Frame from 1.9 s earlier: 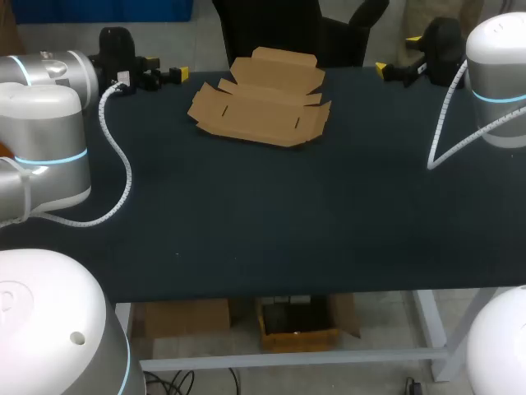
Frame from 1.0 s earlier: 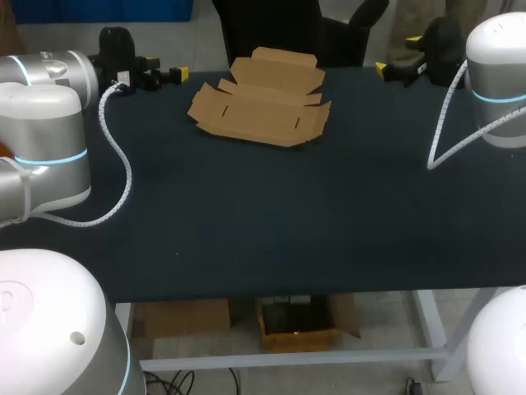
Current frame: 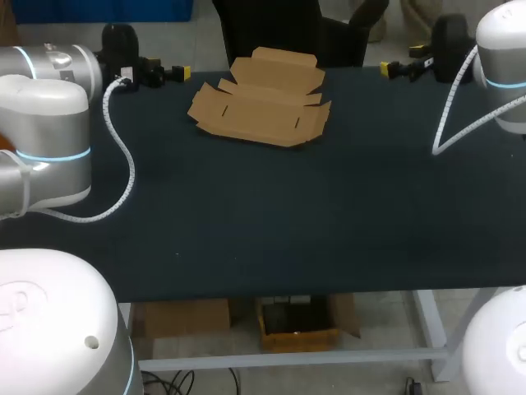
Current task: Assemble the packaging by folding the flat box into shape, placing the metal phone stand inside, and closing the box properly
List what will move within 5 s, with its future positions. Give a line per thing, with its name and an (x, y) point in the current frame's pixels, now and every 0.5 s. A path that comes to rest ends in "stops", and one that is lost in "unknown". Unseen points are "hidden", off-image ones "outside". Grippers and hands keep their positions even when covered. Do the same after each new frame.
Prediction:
robot's left gripper: (169, 67) (165, 68) (166, 97) (165, 106) (167, 108) (167, 107) (163, 105) (157, 105) (149, 109) (144, 111) (138, 114)
robot's right gripper: (402, 59) (410, 66) (415, 90) (422, 93) (420, 96) (395, 110) (372, 114) (350, 116) (337, 120) (330, 127) (323, 127)

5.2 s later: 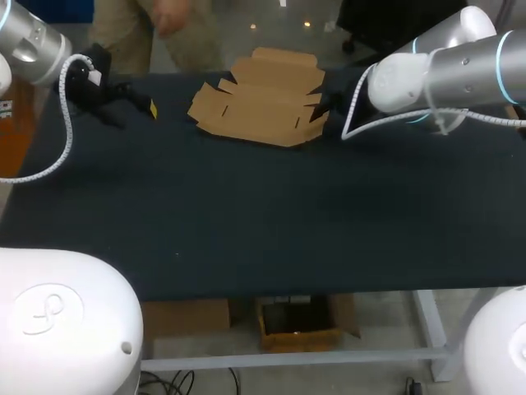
brown cardboard box: (263, 100) (263, 103) (268, 116) (269, 133) (268, 140) (268, 140) (268, 140) (268, 140) (268, 140) (265, 139) (269, 152)
robot's left gripper: (135, 115) (132, 117) (138, 116) (143, 117) (147, 120) stops
robot's right gripper: (322, 126) (318, 129) (331, 142) (335, 163) (349, 162) (371, 143) (363, 139) (349, 146) (341, 148) (335, 148) (342, 156)

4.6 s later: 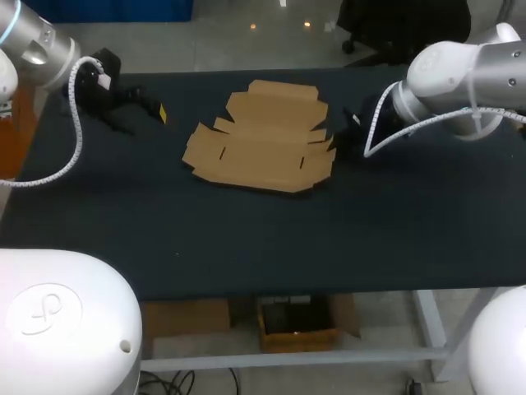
brown cardboard box: (265, 139) (270, 156) (274, 171) (277, 180) (276, 182) (276, 182) (275, 181) (273, 180) (273, 181) (276, 185) (278, 188)
robot's left gripper: (145, 121) (147, 122) (150, 127) (151, 140) (152, 152) (151, 151) (161, 156) (162, 155) (156, 159) (157, 163) (158, 165)
robot's right gripper: (334, 149) (344, 159) (349, 173) (356, 184) (376, 176) (375, 174) (362, 188) (353, 192) (349, 193) (353, 194) (357, 187)

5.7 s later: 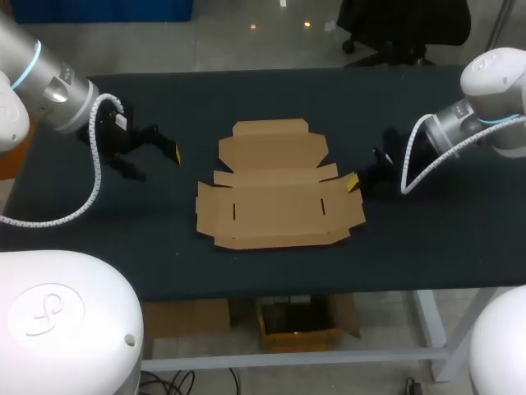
robot's left gripper: (158, 165) (157, 165) (156, 154) (148, 150) (144, 152) (156, 146) (158, 144) (170, 155) (180, 155) (183, 157) (187, 160)
robot's right gripper: (355, 189) (357, 189) (384, 168) (400, 147) (398, 137) (393, 135) (391, 138) (376, 152) (372, 163) (368, 171) (368, 169)

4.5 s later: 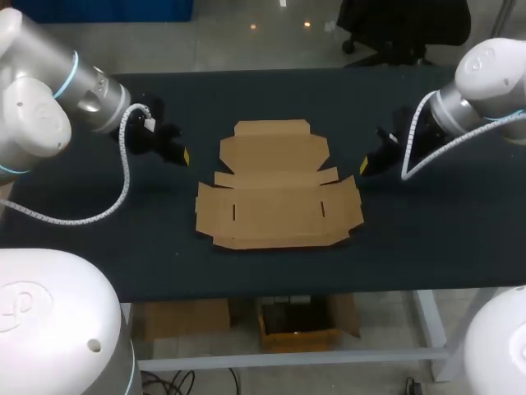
robot's left gripper: (183, 157) (187, 160) (193, 162) (197, 165) (202, 166) (203, 172) (207, 175) (210, 177) (211, 177) (213, 177) (216, 175)
robot's right gripper: (368, 171) (368, 169) (363, 171) (359, 167) (351, 168) (349, 171) (348, 174) (345, 177) (346, 175) (341, 174) (338, 172)

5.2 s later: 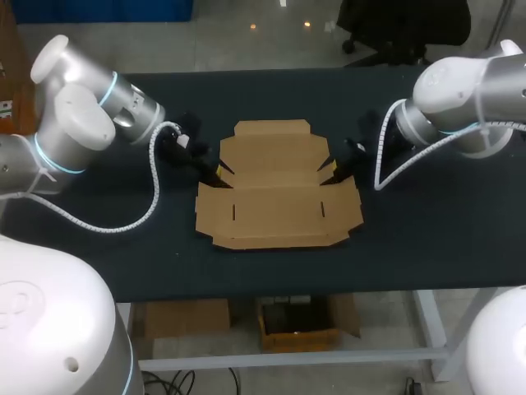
robot's left gripper: (218, 173) (224, 174) (228, 173) (231, 173) (236, 174) (241, 176) (245, 179) (243, 177) (224, 163) (203, 162) (186, 182)
robot's right gripper: (336, 172) (331, 171) (328, 171) (324, 171) (319, 171) (315, 173) (312, 177) (311, 175) (339, 173) (362, 174) (384, 190)

